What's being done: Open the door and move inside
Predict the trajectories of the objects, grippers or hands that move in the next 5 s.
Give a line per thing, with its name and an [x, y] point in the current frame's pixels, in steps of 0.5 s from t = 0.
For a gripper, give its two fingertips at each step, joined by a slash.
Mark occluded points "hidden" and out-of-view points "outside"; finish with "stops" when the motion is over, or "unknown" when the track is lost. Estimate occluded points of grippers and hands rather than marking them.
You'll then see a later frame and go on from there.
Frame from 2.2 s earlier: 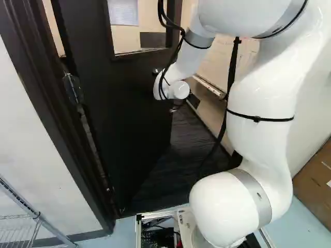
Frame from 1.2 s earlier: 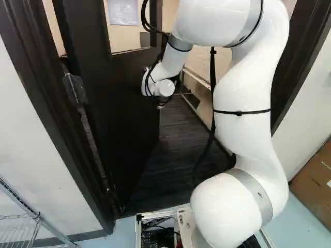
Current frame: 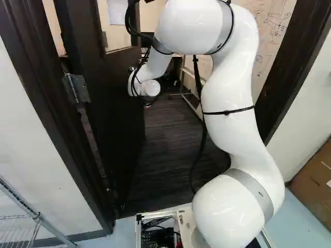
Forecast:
dark door with window: [104, 85] [100, 85] [97, 86] [94, 86] [90, 87] [86, 90] [83, 92] stops
robot's right gripper: [129, 89]/[147, 88] [123, 89]/[141, 88] [117, 89]/[135, 88] [111, 89]/[130, 88] [106, 90]/[125, 88] [101, 90]/[119, 88] [102, 90]/[121, 88] [109, 90]/[128, 88] [117, 90]/[135, 88] [124, 89]/[141, 88] [131, 89]/[149, 88]

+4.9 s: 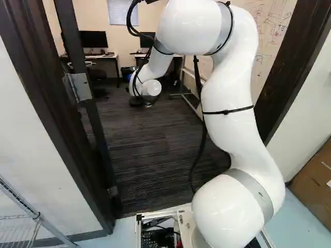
robot's right gripper: [130, 89]/[147, 88] [137, 88]/[155, 88] [144, 88]/[161, 88] [146, 88]/[164, 88] [149, 89]/[166, 89] [153, 90]/[171, 90] [159, 95]/[179, 94] [165, 101]/[186, 101] [169, 108]/[191, 107] [171, 111]/[193, 110] [171, 112]/[194, 111]

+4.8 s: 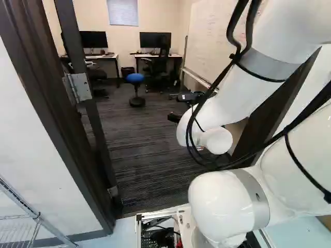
dark door with window: [83, 93] [83, 94] [80, 97] [73, 101] [66, 107] [57, 114] [51, 124] [45, 134] [40, 142] [36, 149] [33, 161]

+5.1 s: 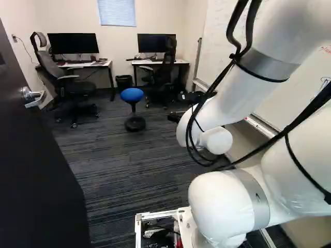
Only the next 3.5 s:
dark door with window: [33, 163] [29, 183] [27, 207] [22, 225] [11, 241] hidden hidden hidden

